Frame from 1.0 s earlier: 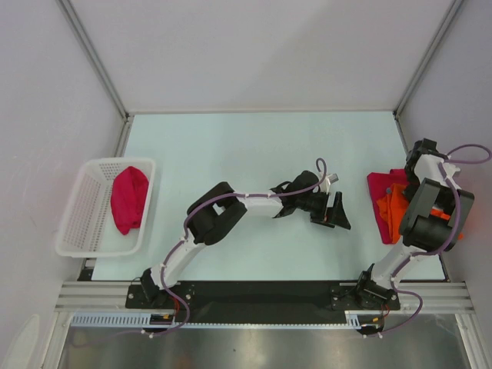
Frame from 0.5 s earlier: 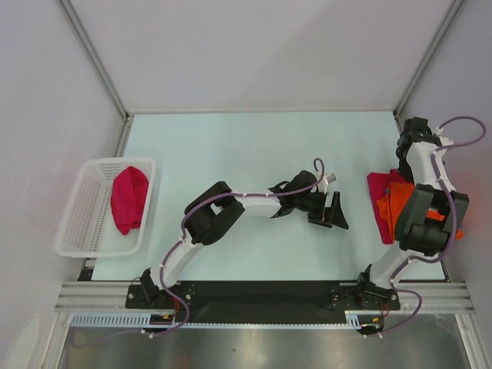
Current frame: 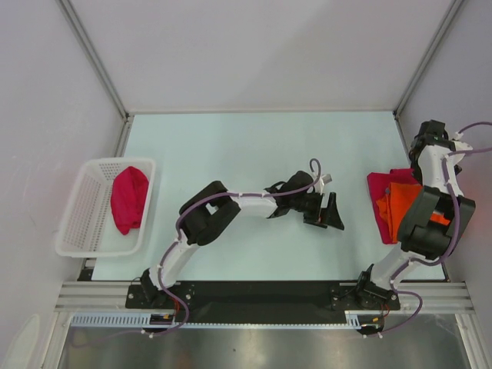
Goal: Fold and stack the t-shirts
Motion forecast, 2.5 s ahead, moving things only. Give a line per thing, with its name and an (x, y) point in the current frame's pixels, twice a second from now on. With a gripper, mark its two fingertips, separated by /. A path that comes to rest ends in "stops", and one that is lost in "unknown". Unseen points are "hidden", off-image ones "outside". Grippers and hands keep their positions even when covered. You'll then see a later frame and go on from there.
robot's left gripper: (327, 226)/(343, 227) (319, 225)/(335, 226) (302, 221)/(319, 223) (206, 152)/(231, 148) (170, 173)/(198, 169) (165, 167)/(194, 162)
robot's right gripper: (427, 186)/(436, 194) (427, 194)/(436, 201) (418, 178)/(428, 186) (283, 158)/(292, 160) (239, 184)/(249, 183) (241, 179)/(250, 179)

